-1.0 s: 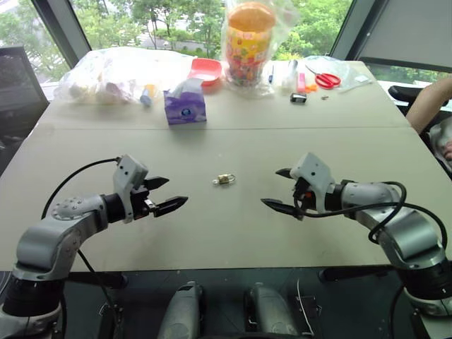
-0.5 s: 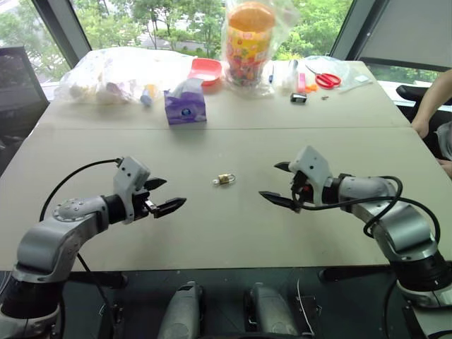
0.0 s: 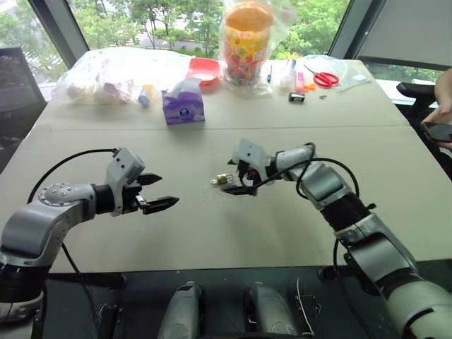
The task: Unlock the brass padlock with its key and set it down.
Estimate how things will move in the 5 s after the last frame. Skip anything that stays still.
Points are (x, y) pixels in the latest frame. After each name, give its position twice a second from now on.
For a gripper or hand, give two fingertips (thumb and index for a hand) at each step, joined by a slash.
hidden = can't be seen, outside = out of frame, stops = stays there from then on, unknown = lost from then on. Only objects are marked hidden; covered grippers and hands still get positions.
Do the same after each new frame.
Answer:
brass padlock: (225, 179) (224, 179) (227, 162) (222, 149) (223, 148) (223, 149) (224, 152) (222, 149) (221, 146) stops
small silver key: (214, 182) (213, 182) (217, 163) (208, 150) (210, 149) (210, 150) (210, 152) hidden hidden hidden hidden
left gripper: (162, 178)/(179, 199) (166, 186)/(183, 207) (179, 163)/(196, 177) (205, 145)/(211, 150) (209, 146)/(212, 149) (210, 148)/(212, 150) (210, 150)/(211, 152) (211, 148)/(213, 150) (213, 145)/(215, 148) (212, 141)/(214, 143) (215, 142)/(218, 145)
right gripper: (227, 163)/(222, 189) (221, 173)/(218, 188) (222, 158)/(221, 165) (214, 143)/(213, 153) (215, 143)/(214, 152) (215, 144)/(214, 153) (215, 146)/(215, 155) (216, 140)/(214, 155) (216, 134)/(214, 154) (230, 122)/(222, 152) (238, 119)/(224, 145)
hand on the left: (432, 118)/(422, 127) (432, 126)/(427, 136) (431, 127)/(426, 135) (433, 126)/(429, 136) (432, 126)/(428, 136) (431, 126)/(427, 135) (429, 125)/(425, 134) (431, 123)/(422, 131) (434, 121)/(419, 127) stops

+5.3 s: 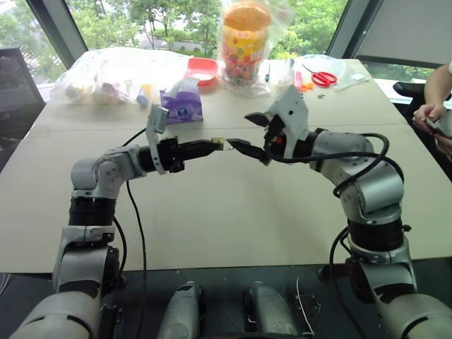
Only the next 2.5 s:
brass padlock: (222, 144) (222, 150) (221, 150) (222, 153) (230, 168) (238, 182)
left gripper: (218, 143)/(220, 146) (218, 148)/(220, 151) (217, 149)/(219, 152) (218, 149)/(220, 152) (228, 161)/(230, 164) (238, 173)/(240, 176)
right gripper: (244, 117)/(226, 140) (239, 126)/(223, 148) (242, 128)/(227, 149) (242, 138)/(227, 157) (256, 151)/(243, 173) (269, 164)/(258, 188)
hand on the left: (431, 119)/(419, 124) (432, 119)/(419, 124) (432, 118)/(420, 124) (433, 118)/(420, 124) (437, 119)/(422, 124) (442, 121)/(425, 124)

